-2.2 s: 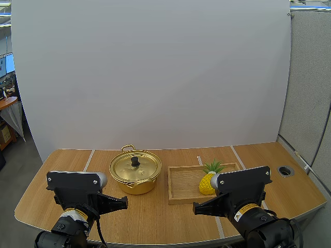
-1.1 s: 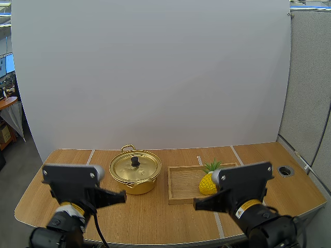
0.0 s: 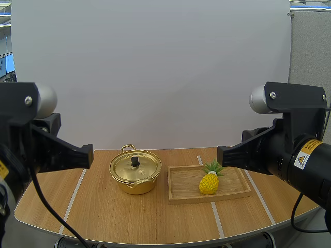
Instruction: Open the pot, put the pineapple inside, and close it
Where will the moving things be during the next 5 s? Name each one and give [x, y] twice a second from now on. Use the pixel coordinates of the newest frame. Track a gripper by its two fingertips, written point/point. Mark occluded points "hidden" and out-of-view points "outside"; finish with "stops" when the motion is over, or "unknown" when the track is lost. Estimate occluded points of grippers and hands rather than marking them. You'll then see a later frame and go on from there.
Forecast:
gold pot lid with black knob: [136, 166] [136, 166] [136, 166] [136, 166] [136, 166] [136, 166] [136, 166] [136, 166] [135, 166] [134, 165] [125, 112]
left gripper: [47, 119]/[53, 119] [78, 126]/[83, 127] [95, 141]/[100, 143] [92, 144]/[111, 154] [104, 148]/[123, 161] [115, 151]/[133, 161] [124, 154]/[140, 161] [126, 159]/[142, 166] [128, 161]/[140, 167] [131, 161]/[136, 165] [120, 109]/[126, 112]
right gripper: [247, 135]/[252, 135] [231, 150]/[235, 149] [220, 168]/[226, 168] [210, 173]/[233, 170] [207, 173]/[235, 170] [207, 173]/[235, 170] [206, 173]/[234, 170] [203, 173]/[232, 171] stops

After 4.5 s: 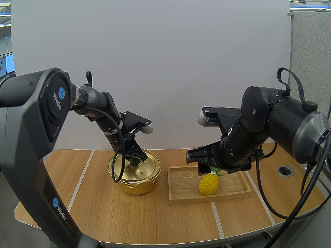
gold pot lid with black knob: [134, 165] [125, 112] [116, 60] [109, 18] stops
yellow toy pineapple: [210, 179] [210, 179] [210, 179] [210, 179] [210, 179] [210, 179] [210, 179] [210, 179] [210, 179] [210, 179] [199, 158]
left gripper: [131, 161]/[136, 165] [120, 109]/[126, 112] [110, 56]/[117, 60] [101, 13]/[109, 18] stops
right gripper: [202, 173]/[231, 171] [202, 172]/[231, 170] [201, 172]/[230, 170] [200, 168]/[230, 168] [201, 164]/[230, 168] [203, 164]/[229, 170] [199, 171]/[224, 177] [199, 178]/[222, 184] [198, 186]/[220, 192] [199, 188]/[219, 193] [190, 169]/[209, 171]

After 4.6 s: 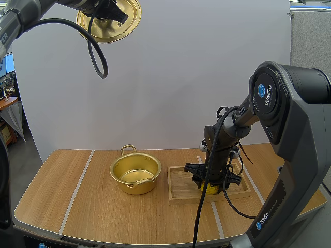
yellow toy pineapple: [210, 179] [196, 152] [182, 125] [167, 108] [153, 130] [139, 152] [136, 160] [135, 168] [137, 173] stops
right gripper: [200, 188]/[218, 193] [188, 165]/[207, 165] [176, 142]/[195, 136] [164, 127]/[183, 118] [151, 147]/[167, 137] [139, 166]/[151, 157] [136, 173]/[148, 163] [135, 178]/[148, 165] [134, 172]/[150, 158] [139, 150]/[158, 136] [168, 135]/[185, 113]

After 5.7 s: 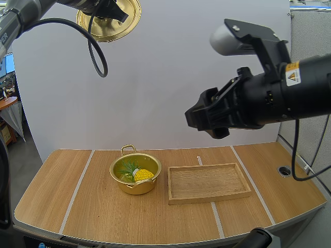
gold pot lid with black knob: [109, 16] [109, 16] [109, 16] [109, 16] [109, 33] [114, 66] [122, 105] [129, 129] [135, 149] [137, 159] [137, 161]
left gripper: [101, 11]/[109, 16] [101, 11]/[109, 16] [101, 11]/[109, 16] [101, 11]/[109, 16] [102, 28]/[109, 32] [108, 60]/[115, 64] [118, 99]/[124, 103] [125, 124]/[131, 128] [131, 145]/[137, 149] [133, 155]/[139, 159] [133, 158]/[139, 161]
right gripper: [215, 135]/[222, 98] [219, 170]/[227, 135] [213, 178]/[228, 162] [216, 182]/[229, 171] [217, 181]/[230, 172] [219, 180]/[231, 172] [220, 180]/[232, 172] stops

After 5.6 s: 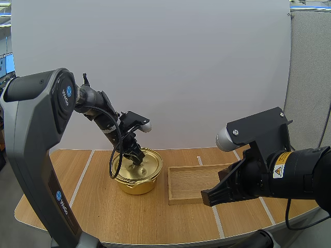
left gripper: [133, 161]/[139, 164] [133, 162]/[138, 165] [130, 161]/[140, 168] [127, 159]/[144, 172] [109, 130]/[128, 143] [92, 101]/[112, 114] [80, 87]/[101, 99] [75, 96]/[99, 105] [67, 101]/[94, 108] [59, 101]/[86, 106] [76, 121]/[89, 122]
right gripper: [222, 179]/[234, 171] [222, 179]/[234, 171] [222, 179]/[234, 171] [222, 179]/[234, 171] [222, 179]/[234, 171] [222, 179]/[234, 171] [224, 178]/[236, 170] [228, 173]/[239, 168] [232, 166]/[241, 163] [236, 139]/[243, 137] [234, 129]/[239, 129]

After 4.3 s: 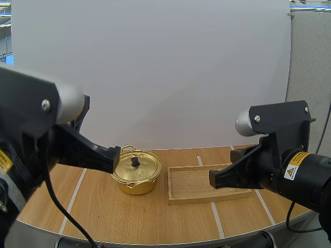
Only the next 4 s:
left gripper: [52, 95]/[85, 101] [70, 111]/[88, 113] [84, 136]/[90, 136] [87, 152]/[93, 152] [91, 167]/[95, 168] [93, 180]/[97, 180] stops
right gripper: [233, 156]/[241, 153] [240, 113]/[246, 113] [226, 152]/[230, 152] [224, 163]/[228, 163] [222, 174]/[226, 174] [221, 183]/[224, 182] stops

